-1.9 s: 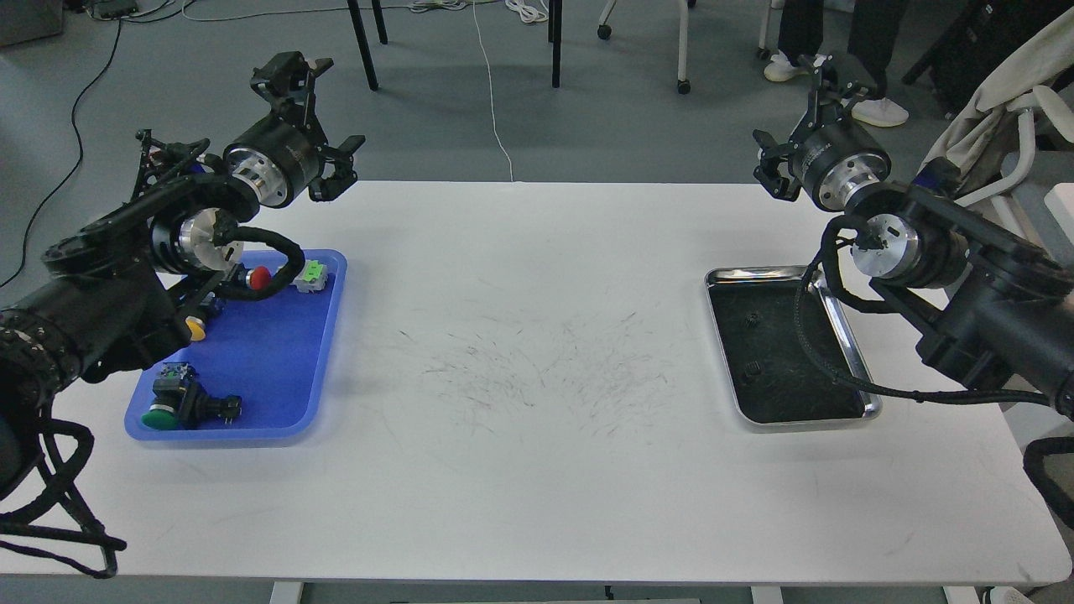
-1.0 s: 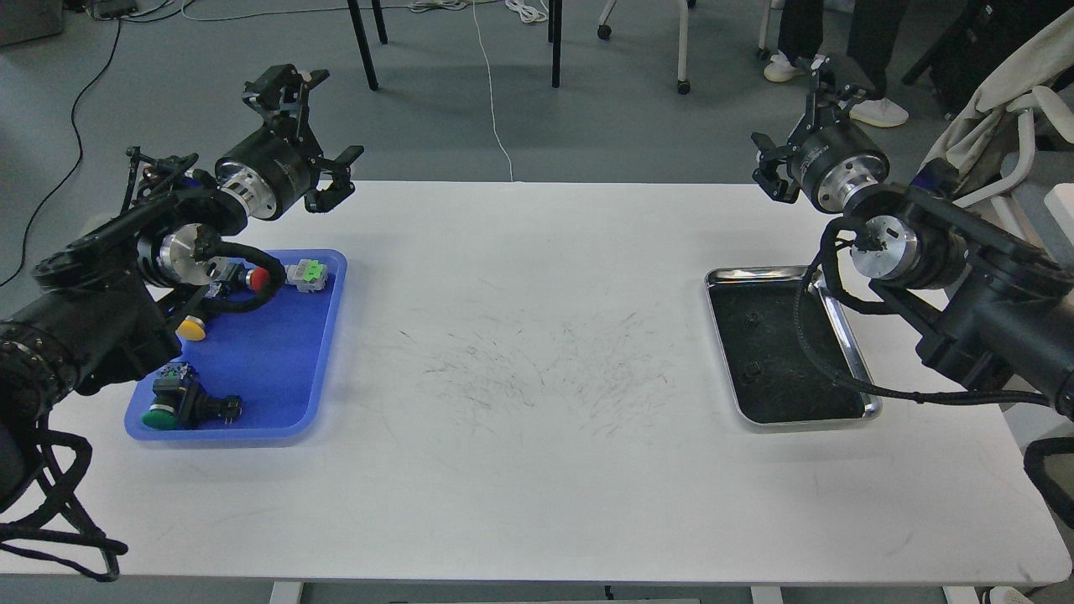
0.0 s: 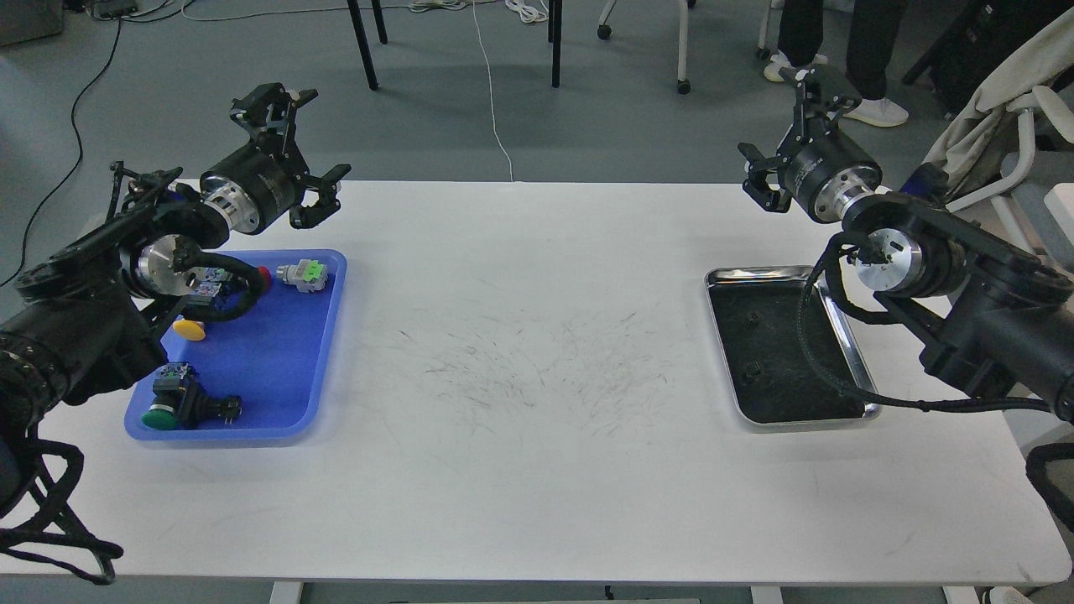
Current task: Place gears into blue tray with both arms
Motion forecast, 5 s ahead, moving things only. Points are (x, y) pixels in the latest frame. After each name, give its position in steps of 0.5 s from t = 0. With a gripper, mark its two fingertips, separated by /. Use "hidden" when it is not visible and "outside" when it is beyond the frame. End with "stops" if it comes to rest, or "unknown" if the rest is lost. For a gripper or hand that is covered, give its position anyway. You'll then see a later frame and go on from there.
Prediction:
robot's left gripper: (313, 98)/(346, 164) (304, 106)/(337, 171) (300, 104)/(334, 170) (298, 101)/(332, 167) (297, 102)/(331, 167) (282, 100)/(317, 166) (274, 101)/(310, 167) stops
robot's right gripper: (788, 74)/(748, 142) (766, 85)/(737, 154) (744, 91)/(751, 157) (762, 142)/(806, 172) (746, 265)/(799, 256) (757, 356)/(803, 327) (755, 380)/(791, 352) (753, 379)/(787, 353) (748, 380)/(776, 359) (757, 386)/(775, 372) (755, 377)/(775, 361)

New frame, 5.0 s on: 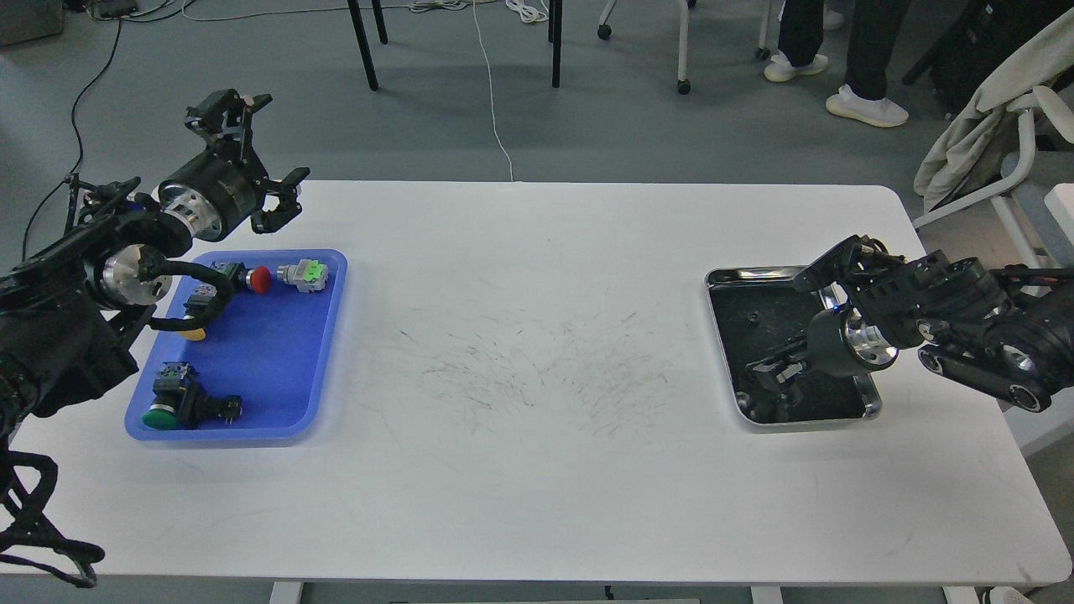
small black gear: (754, 369) (750, 369) (747, 369) (745, 366) (745, 366) (745, 366) (741, 364) (739, 354) (675, 276) (579, 187) (523, 181)
robot's left gripper: (268, 102)/(305, 168) (261, 101)/(299, 166) (259, 99)/(297, 164) (257, 101)/(296, 166) (257, 101)/(296, 166) (257, 101)/(296, 166) (250, 102)/(289, 167) (251, 102)/(289, 167) (246, 102)/(285, 167) (197, 87)/(240, 154) (161, 78)/(206, 147)
robot's right gripper: (755, 377)/(775, 361) (755, 378)/(768, 367) (762, 374)/(763, 373) (749, 373)/(767, 358) (743, 369)/(769, 349) (738, 362)/(762, 343) (736, 368)/(743, 362) (743, 367)/(743, 366) (713, 306)/(713, 305) (585, 192)/(585, 192) (518, 184)/(519, 184)

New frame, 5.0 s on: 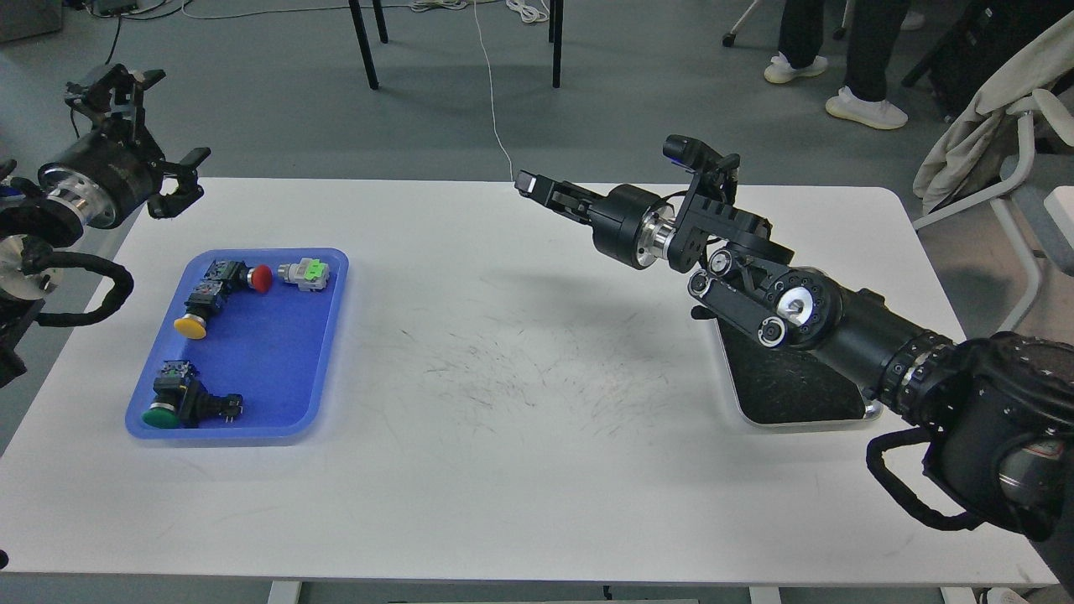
small black gear: (522, 181) (514, 241) (450, 328) (456, 364) (463, 390) (442, 462) (436, 480) stops
robot's left gripper: (160, 78)/(206, 147) (139, 73)/(185, 144) (120, 66)/(169, 140) (73, 58)/(126, 135) (58, 54)/(113, 132) (58, 54)/(113, 132) (61, 64)/(114, 141) (62, 67)/(115, 144) (111, 110)/(153, 184) (160, 146)/(175, 220) (150, 201)/(134, 271)
robot's right gripper: (519, 184)/(520, 184) (529, 233)/(530, 234) (450, 329)/(451, 329) (457, 365)/(459, 365) (453, 387)/(467, 391) (458, 374)/(486, 383) (471, 313)/(499, 328) (497, 225)/(522, 252) (541, 110)/(549, 157) (730, 26)/(712, 85) outside/(820, 63)

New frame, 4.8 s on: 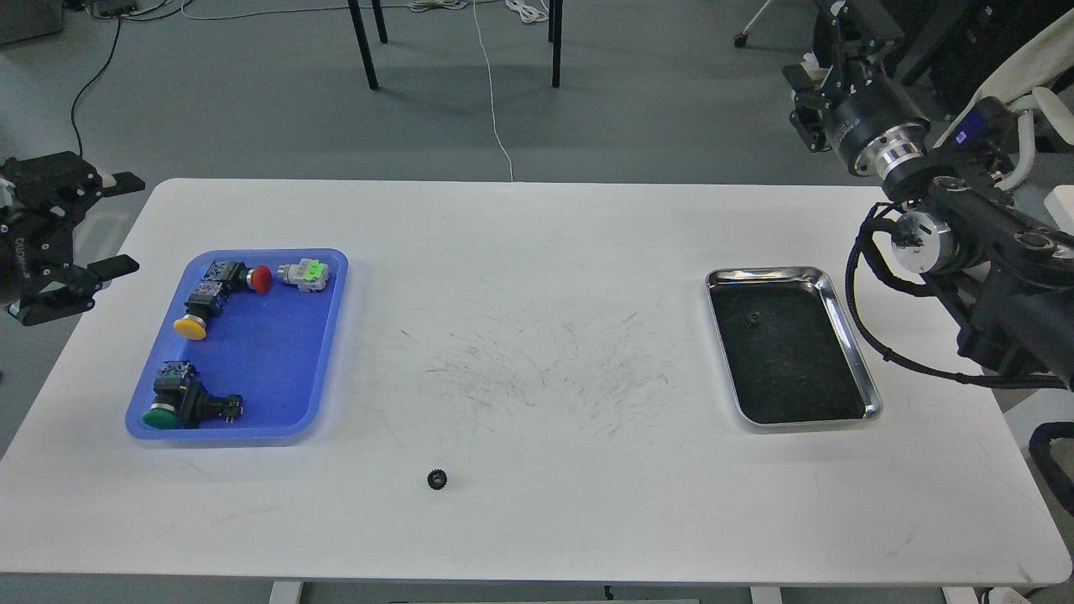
robot's left gripper: (137, 180)/(135, 256) (155, 203)/(139, 273) (272, 274)/(243, 296) (362, 384)/(327, 359) (408, 426)/(377, 386) (431, 479)/(407, 433) (462, 483)/(439, 440) (466, 482)/(442, 441) (477, 496)/(453, 457) (474, 505)/(450, 469) (443, 511)/(419, 474)
robot's right gripper: (823, 1)/(791, 66) outside/(827, 64) (870, 12)/(835, 76) (876, 6)/(841, 73) (899, 73)/(859, 139) (856, 93)/(817, 157) (816, 101)/(784, 166) (809, 123)/(790, 190) (838, 151)/(826, 218) (846, 172)/(834, 237) (840, 171)/(827, 236)

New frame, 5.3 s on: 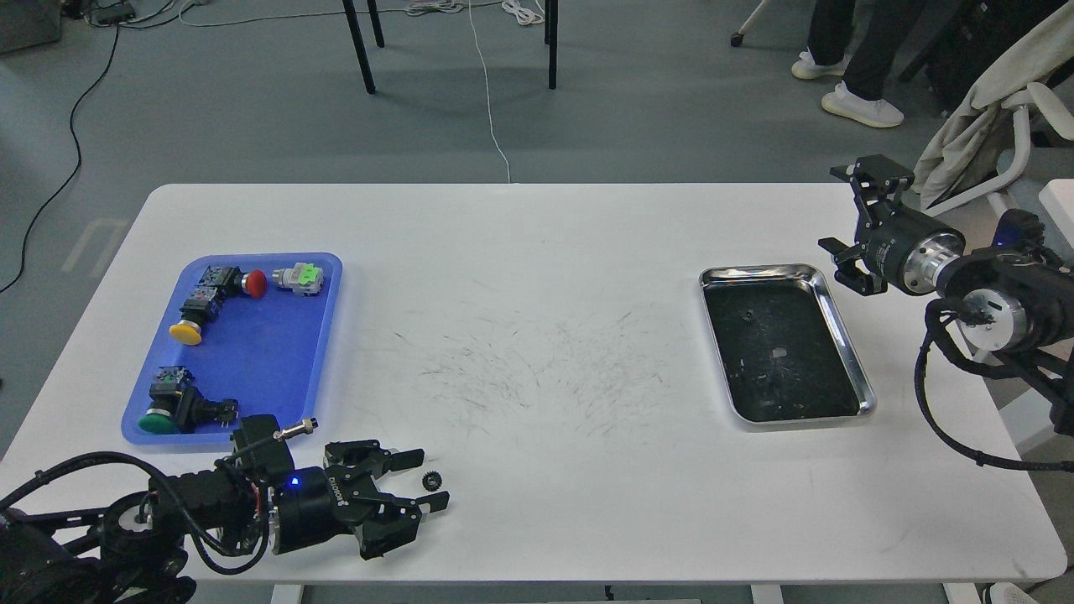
robot's left gripper: (441, 516)/(417, 480) (451, 498)/(433, 471) (448, 490)/(430, 464) (446, 464)/(421, 437) (441, 460)/(410, 429) (415, 375)/(382, 348) (396, 429)/(373, 378) (425, 472)/(406, 420) (461, 483)/(440, 434) (465, 498)/(444, 452) (457, 503)/(437, 463)
robot's right gripper: (841, 172)/(828, 237) (836, 169)/(824, 234) (842, 129)/(827, 197) (849, 110)/(830, 179) (843, 121)/(825, 189) (835, 143)/(817, 209) (831, 148)/(814, 213) (840, 135)/(821, 202) (869, 113)/(846, 181) (874, 110)/(847, 178) (858, 154)/(835, 218)

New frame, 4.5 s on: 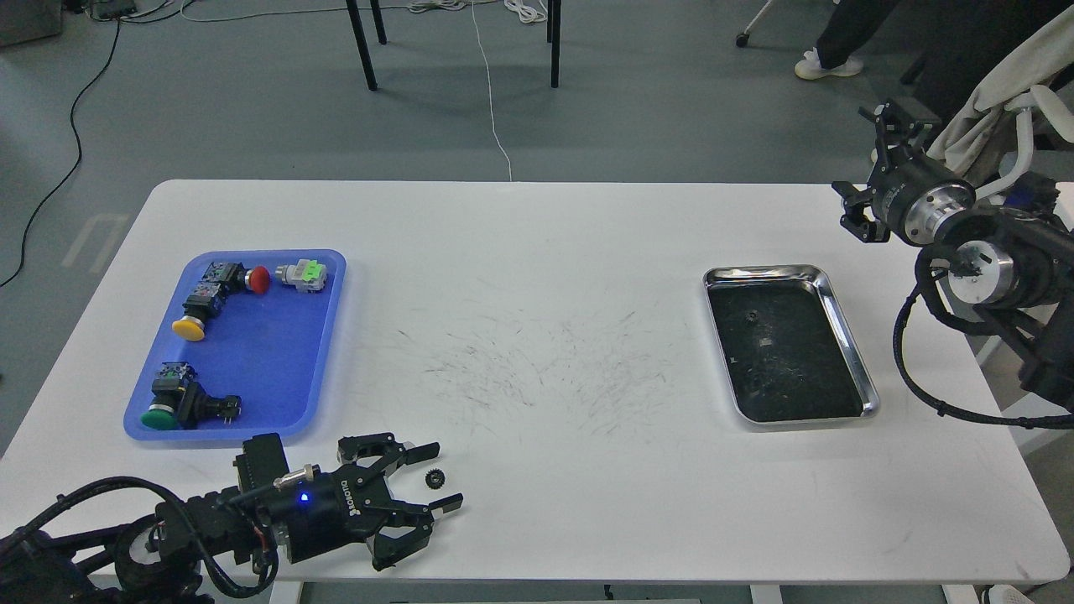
small black gear: (435, 478) (435, 480) (436, 481) (423, 466) (384, 393) (300, 301) (243, 286) (257, 307) (266, 313) (262, 312) (269, 325)
robot's left gripper: (464, 499)/(443, 454) (458, 503)/(438, 463) (454, 495)/(445, 477) (444, 485)/(441, 479) (402, 392)/(399, 387) (284, 279)/(279, 276) (253, 300)/(248, 298) (272, 305)/(266, 302) (282, 314)/(276, 311) (285, 316)/(260, 306) (274, 289)/(239, 280)
robot's right gripper: (870, 112)/(844, 180) (858, 156)/(835, 220) (858, 157)/(835, 222) (857, 158)/(834, 222) (852, 160)/(830, 224) stops

